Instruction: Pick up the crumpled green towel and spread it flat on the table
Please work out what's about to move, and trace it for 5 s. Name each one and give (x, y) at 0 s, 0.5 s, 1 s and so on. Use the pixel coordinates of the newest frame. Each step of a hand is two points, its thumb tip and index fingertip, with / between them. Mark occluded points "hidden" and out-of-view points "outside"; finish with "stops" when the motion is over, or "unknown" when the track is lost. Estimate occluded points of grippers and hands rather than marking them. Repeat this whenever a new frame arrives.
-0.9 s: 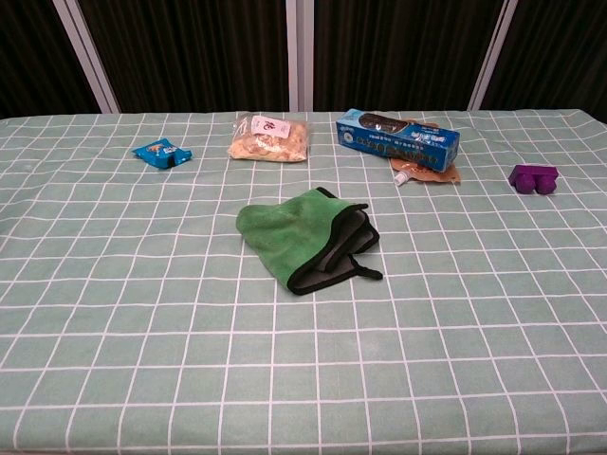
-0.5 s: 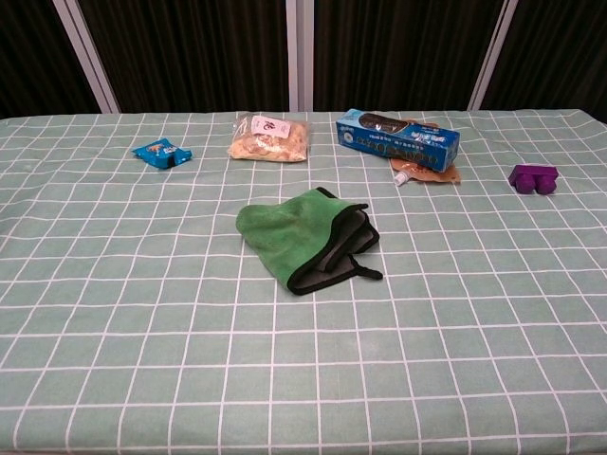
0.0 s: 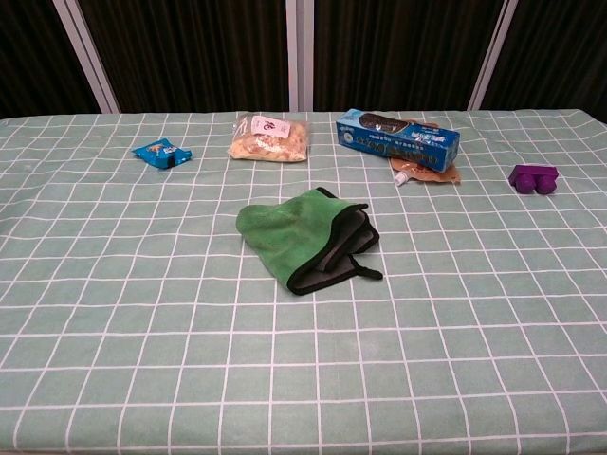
green towel: (307, 240) (307, 240) (307, 240) (307, 239) (306, 231) (302, 177) (279, 121) (248, 101) (212, 118) (196, 128) (190, 127)
left hand: outside outside outside outside outside (56, 155)/(63, 100) (87, 140)/(88, 96) (126, 108)/(125, 100) (133, 112)/(134, 108) (152, 128)/(146, 119) (163, 155)/(149, 133)
right hand: outside (596, 205)/(576, 143) (442, 218)/(426, 173) (354, 221)/(340, 191) (327, 197)/(314, 177) (298, 114)/(283, 94) (260, 34)/(245, 24) (217, 2)/(204, 0) (169, 15)/(159, 6) (142, 37)/(135, 27) (150, 31)/(139, 17)

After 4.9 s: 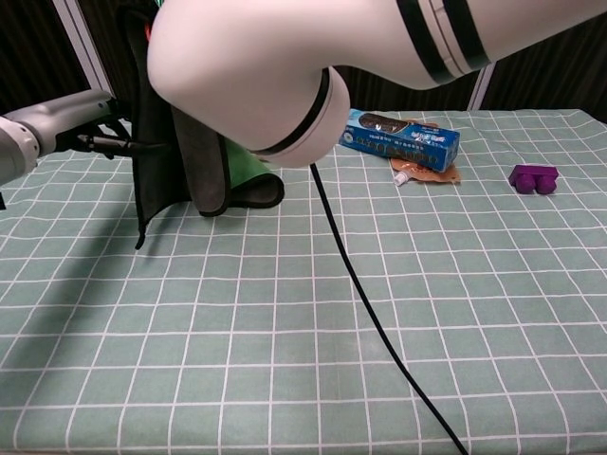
green towel: (190, 128) (192, 121) (197, 116) (196, 100) (190, 73) (210, 100) (224, 172) (234, 219) (245, 245) (248, 249) (245, 250)
left hand: (167, 149)/(152, 133) (147, 178)/(138, 136) (138, 155)/(127, 142) (92, 88)/(85, 75) (46, 17)/(44, 10) (62, 77)/(51, 65) (94, 174)/(75, 163) (118, 237)/(125, 201) (124, 255)/(154, 191) (114, 234)/(147, 156) outside
right hand: (146, 33)/(135, 19) (165, 25)/(156, 8) (180, 13)/(173, 0) (225, 6)/(220, 0) (261, 0)/(259, 0) (271, 38)/(280, 24) (300, 129)/(304, 111) (315, 205)/(333, 187) (339, 238)/(359, 215) (445, 202)/(451, 167) (604, 159)/(605, 114)

